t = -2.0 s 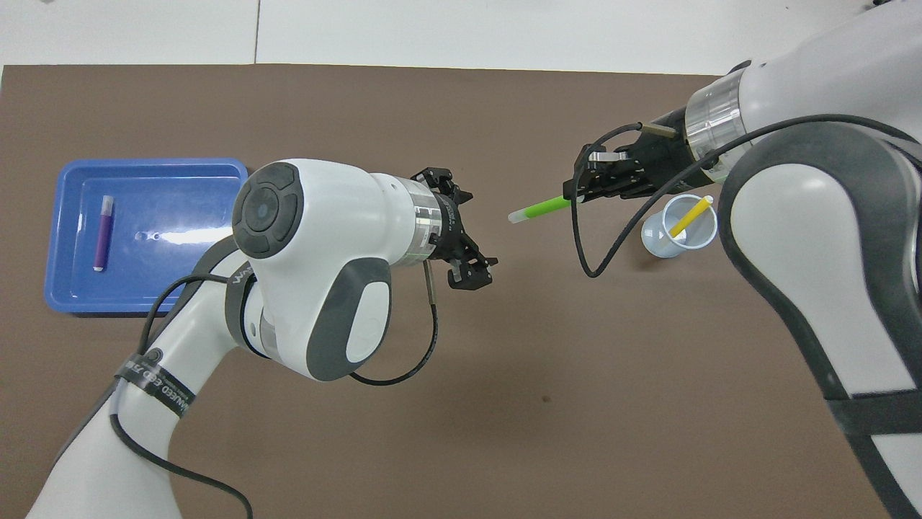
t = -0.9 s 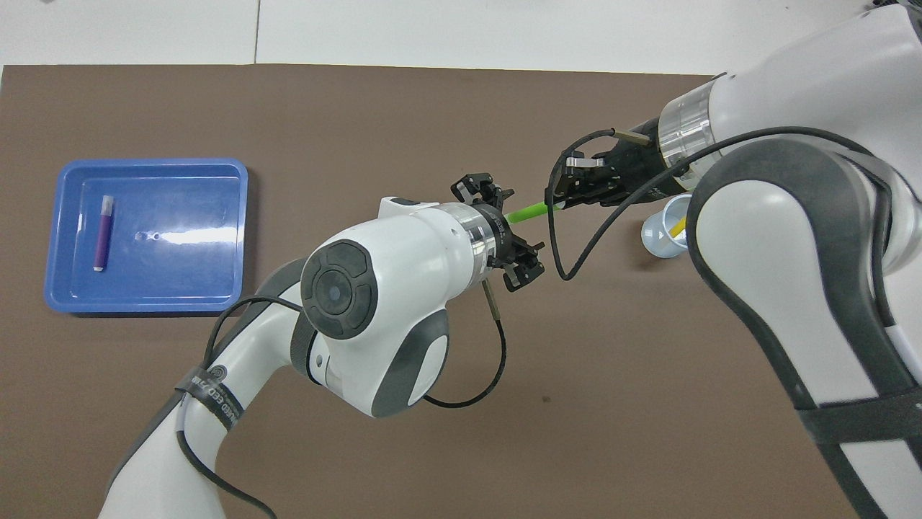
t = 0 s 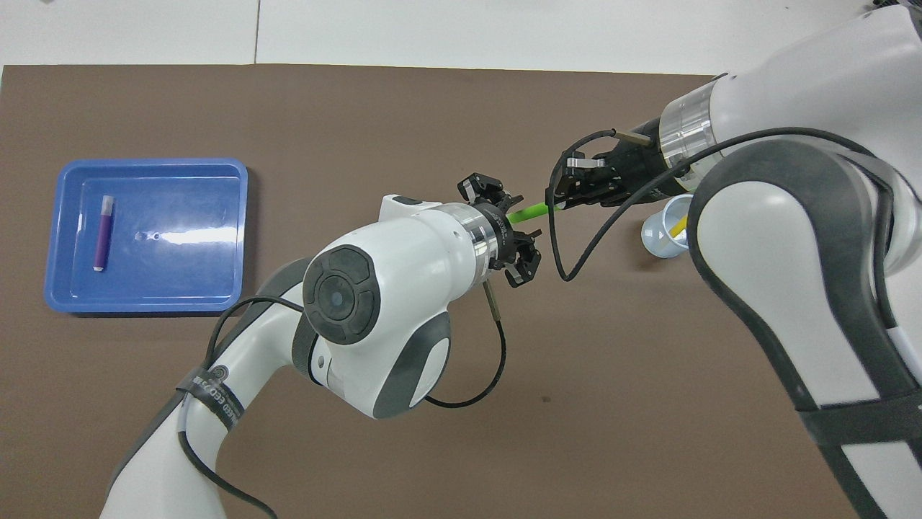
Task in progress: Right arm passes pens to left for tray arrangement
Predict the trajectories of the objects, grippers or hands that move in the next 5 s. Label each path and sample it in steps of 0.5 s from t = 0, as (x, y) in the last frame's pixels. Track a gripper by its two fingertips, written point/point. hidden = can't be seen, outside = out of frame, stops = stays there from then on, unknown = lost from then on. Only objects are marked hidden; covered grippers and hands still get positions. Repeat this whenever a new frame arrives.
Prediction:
green pen: (532, 212) (533, 213) (530, 209) (513, 213) (476, 225) (419, 225) (332, 224) (250, 227) (168, 229) (139, 224) (135, 222)
robot's left gripper: (518, 198)/(535, 229) (525, 208)/(530, 219) (525, 202)/(530, 214) (513, 202)/(515, 215) (469, 211)/(468, 223) (424, 214)/(420, 226) (336, 218)/(328, 226) (245, 222)/(234, 227) (165, 226)/(154, 227) (142, 209)/(132, 210) (137, 214)/(127, 214)
robot's right gripper: (561, 200)/(550, 197) (562, 198)/(552, 195) (576, 199)/(547, 190) (653, 185)/(600, 174) (739, 176)/(685, 185) (741, 179)/(696, 199) (736, 186)/(693, 210) (736, 185)/(699, 213) (716, 188)/(689, 210) (712, 193)/(690, 211) (708, 201)/(695, 210)

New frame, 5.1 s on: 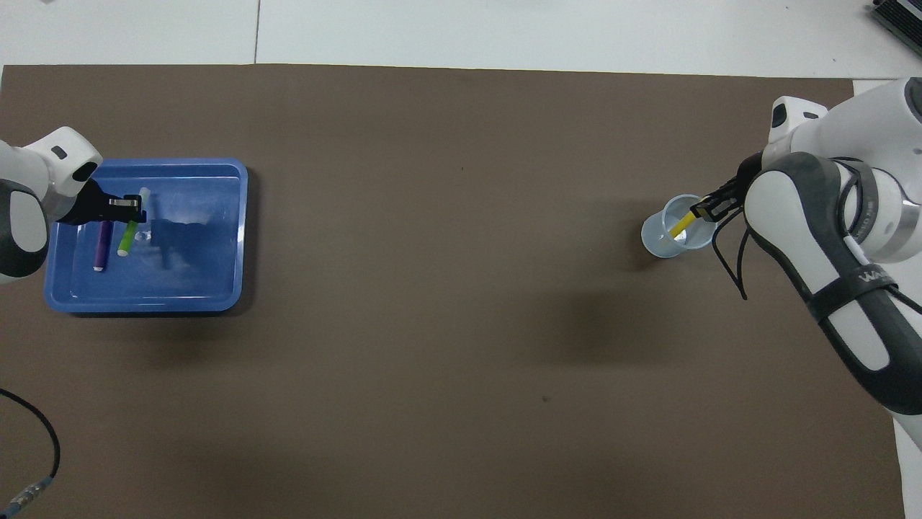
yellow pen: (687, 221) (695, 222) (699, 218) (706, 209) (706, 211) (664, 209) (587, 205) (525, 201) (503, 202) stops
robot's left gripper: (140, 215)/(130, 215) (148, 221)/(138, 221) (150, 223)/(141, 223) (148, 211)/(110, 212) (171, 193)/(123, 212) (219, 175)/(184, 216) (307, 174)/(285, 229) (381, 184)/(381, 246) (449, 182)/(472, 243) (471, 191)/(494, 253) (480, 187)/(507, 241)
robot's right gripper: (707, 201)/(695, 211) (709, 203)/(701, 209) (713, 201)/(705, 207) (729, 192)/(721, 197) (737, 195)/(728, 199) (690, 192)/(681, 190) (607, 195)/(598, 190) (555, 189)/(546, 182) (524, 197)/(515, 190) stops

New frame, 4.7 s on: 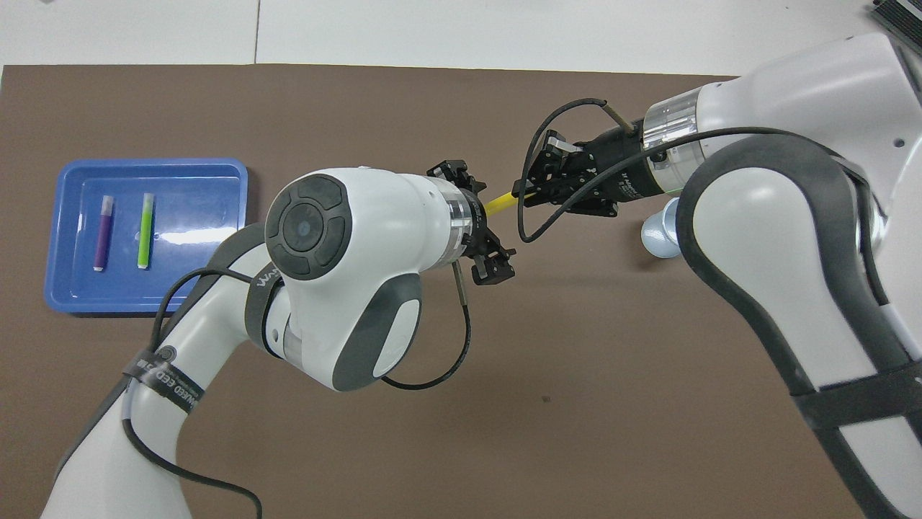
yellow pen: (498, 203) (498, 203) (500, 205) (502, 205) (500, 203) (474, 206) (384, 208) (295, 216) (219, 233) (201, 236) (191, 238)
robot's left gripper: (480, 188)/(507, 249) (484, 192)/(505, 234) (488, 199)/(502, 227) (491, 205)/(497, 216) (487, 199)/(492, 210) (465, 202)/(466, 213) (386, 199)/(383, 210) (279, 210)/(272, 218) (213, 231)/(204, 234) (208, 225)/(199, 226) (195, 230)/(186, 230)
robot's right gripper: (526, 198)/(517, 190) (527, 199)/(518, 191) (529, 198)/(520, 190) (531, 197)/(522, 190) (566, 200)/(532, 175) (707, 192)/(650, 175) (817, 207)/(750, 203) (818, 210)/(751, 208) (817, 213)/(750, 210) (818, 213)/(750, 210) (834, 216)/(764, 214)

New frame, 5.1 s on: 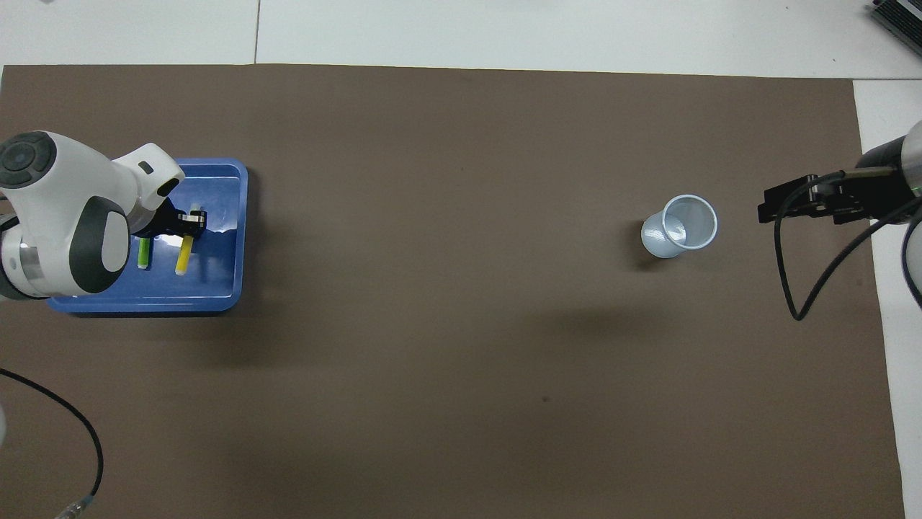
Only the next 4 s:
robot's left gripper: (194, 229)/(185, 230) (211, 231)/(168, 231) (198, 214)/(145, 216) (163, 224)/(101, 227) (109, 237)/(34, 242) (97, 236)/(14, 243) (122, 227)/(49, 236) (101, 233)/(23, 242) (101, 234)/(23, 244)

